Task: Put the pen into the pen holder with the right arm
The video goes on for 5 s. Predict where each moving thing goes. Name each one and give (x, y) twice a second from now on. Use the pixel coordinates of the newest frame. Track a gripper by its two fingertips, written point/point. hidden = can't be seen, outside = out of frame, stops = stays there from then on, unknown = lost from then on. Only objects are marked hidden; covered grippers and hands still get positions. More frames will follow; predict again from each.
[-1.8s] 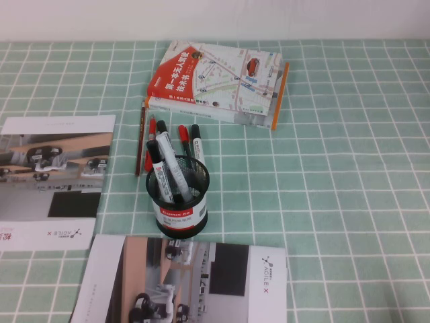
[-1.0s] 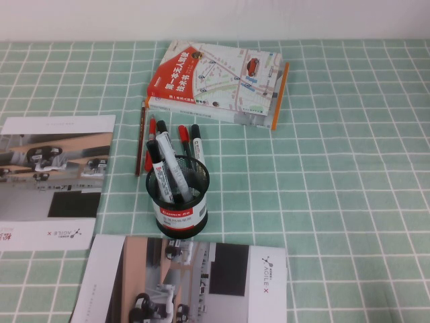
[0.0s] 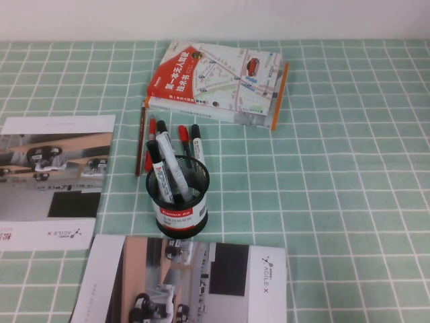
white marker with black cap: (199, 153) (199, 153) (199, 153) (199, 153) (199, 153) (203, 149) (214, 138) (224, 126) (217, 124) (199, 128) (180, 131)
black robot gripper: outside (394, 202)/(402, 173) (230, 140)/(255, 162) (183, 122)/(213, 143) (188, 141)/(211, 147) (194, 147)/(213, 144) (204, 135)/(220, 131) (214, 122)/(228, 118) (207, 120)/(220, 115) (190, 126)/(203, 118) (173, 131)/(186, 121)

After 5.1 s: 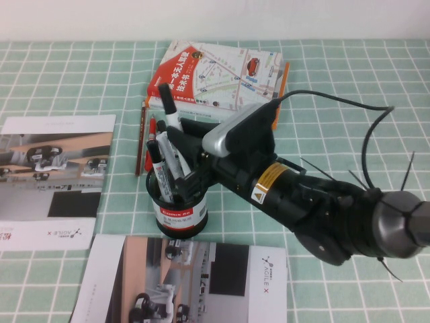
white marker with black cap: (177, 132) (176, 160) (176, 183) stops
black robot gripper: (169, 132)/(183, 122) (167, 148)/(185, 134) (181, 162)/(200, 145) (258, 169)/(268, 152) (333, 193)/(337, 177) (404, 242)/(408, 229) outside outside outside outside outside

